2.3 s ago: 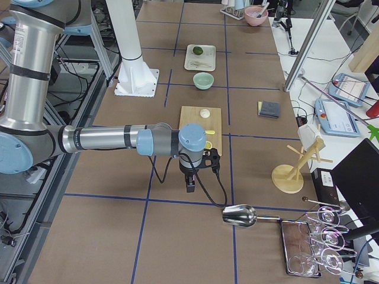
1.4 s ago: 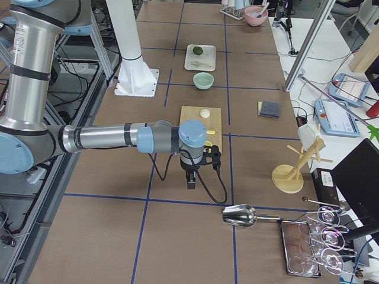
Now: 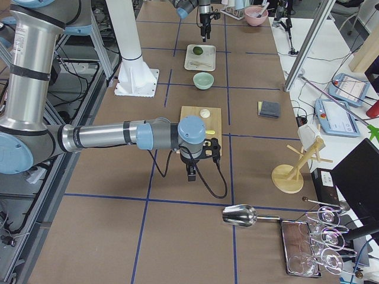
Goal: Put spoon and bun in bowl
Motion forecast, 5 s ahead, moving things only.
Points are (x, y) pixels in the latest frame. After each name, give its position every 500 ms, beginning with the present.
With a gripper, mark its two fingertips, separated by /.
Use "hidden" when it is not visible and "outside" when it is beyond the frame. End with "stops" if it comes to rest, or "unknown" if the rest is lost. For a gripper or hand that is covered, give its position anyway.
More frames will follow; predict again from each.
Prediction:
white spoon: (200, 64) (200, 64) (200, 64) (201, 64) (203, 65) (205, 65) (207, 69) (209, 74) (208, 80) stops
robot's left gripper: (207, 40)/(204, 43) (203, 58)/(200, 63) (203, 62)/(200, 67) (203, 63)/(201, 68) (203, 65)/(202, 66) (206, 65)/(206, 66) (210, 73)/(210, 74) (211, 75)/(210, 76) (216, 66)/(214, 70) (227, 46)/(225, 51) (227, 31)/(222, 37)
robot's right gripper: (189, 156)/(191, 176) (189, 157)/(190, 177) (188, 157)/(190, 177) (188, 157)/(190, 177) (188, 157)/(190, 177) (188, 157)/(189, 177) (188, 157)/(189, 177) (187, 157)/(189, 177) (187, 154)/(189, 174) (197, 134)/(198, 152) (203, 109)/(203, 123)

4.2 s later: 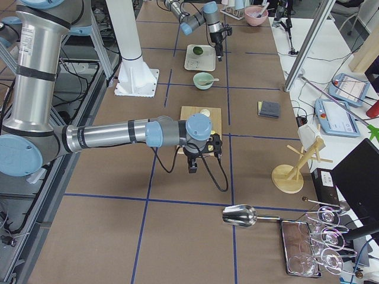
white round bun: (205, 113) (205, 113) (205, 113) (205, 113) (205, 113) (206, 111) (207, 107) (205, 94) (204, 82) (202, 75) (201, 80)
robot's left gripper: (221, 58)/(220, 62) (228, 42)/(225, 48) (226, 22)/(221, 28) (224, 12)/(218, 17) stops
robot's right gripper: (189, 149)/(190, 168) (200, 125)/(201, 142) (204, 103)/(203, 117) (204, 104)/(203, 116) (204, 107)/(204, 118) (205, 108)/(204, 117) (205, 110)/(205, 112) (207, 96)/(207, 98) (204, 76)/(203, 78) (202, 72)/(200, 78) (204, 72)/(201, 80)

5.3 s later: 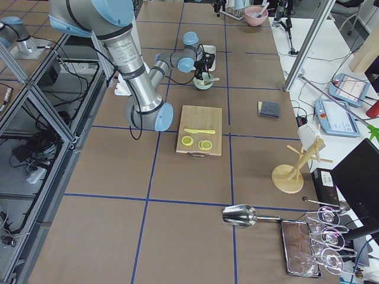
robot's left gripper: (222, 12)/(217, 18) (222, 13)/(217, 18) (225, 5)/(219, 11) outside/(220, 3) outside outside outside outside/(210, 0) stops
robot's right gripper: (205, 72)/(202, 80) (209, 78)/(205, 87) (209, 101)/(206, 115) (204, 137)/(205, 154) (196, 155)/(199, 173) (194, 156)/(196, 174) (194, 157)/(196, 175) (192, 156)/(194, 175) (193, 156)/(195, 174) (192, 157)/(194, 175) (193, 160)/(194, 179)

